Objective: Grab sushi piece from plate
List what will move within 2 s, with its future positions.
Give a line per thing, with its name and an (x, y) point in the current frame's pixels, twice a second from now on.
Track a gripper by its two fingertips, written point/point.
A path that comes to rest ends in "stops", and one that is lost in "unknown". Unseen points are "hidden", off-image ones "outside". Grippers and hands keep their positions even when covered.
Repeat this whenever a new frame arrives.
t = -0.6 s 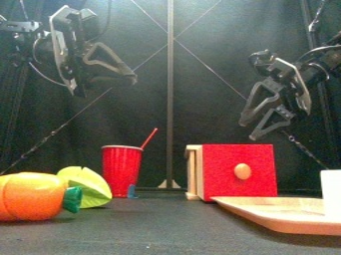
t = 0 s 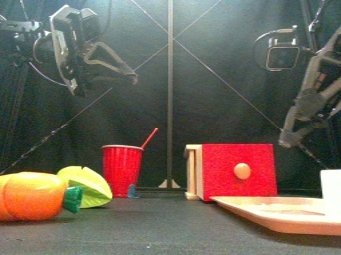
white sushi piece: (339, 193) (339, 193) (339, 193) (337, 192) (331, 190)
right gripper: (282, 144)/(290, 146) (304, 175)/(339, 178) (308, 189)/(339, 192) (319, 207)/(339, 209) (326, 203)/(339, 205)

